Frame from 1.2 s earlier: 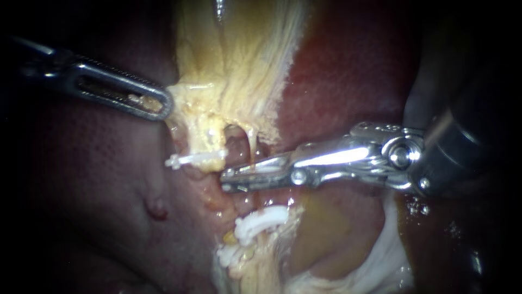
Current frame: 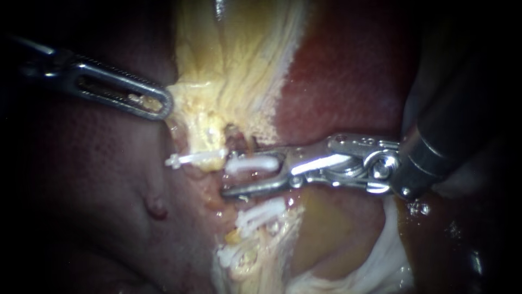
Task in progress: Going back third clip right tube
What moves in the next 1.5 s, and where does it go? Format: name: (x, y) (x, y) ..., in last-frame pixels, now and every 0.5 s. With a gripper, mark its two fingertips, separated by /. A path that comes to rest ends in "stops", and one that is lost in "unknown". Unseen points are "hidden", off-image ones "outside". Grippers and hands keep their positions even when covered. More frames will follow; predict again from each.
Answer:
right gripper: (227, 158)/(223, 194) (253, 151)/(252, 194) (299, 142)/(300, 194) (319, 136)/(323, 190)

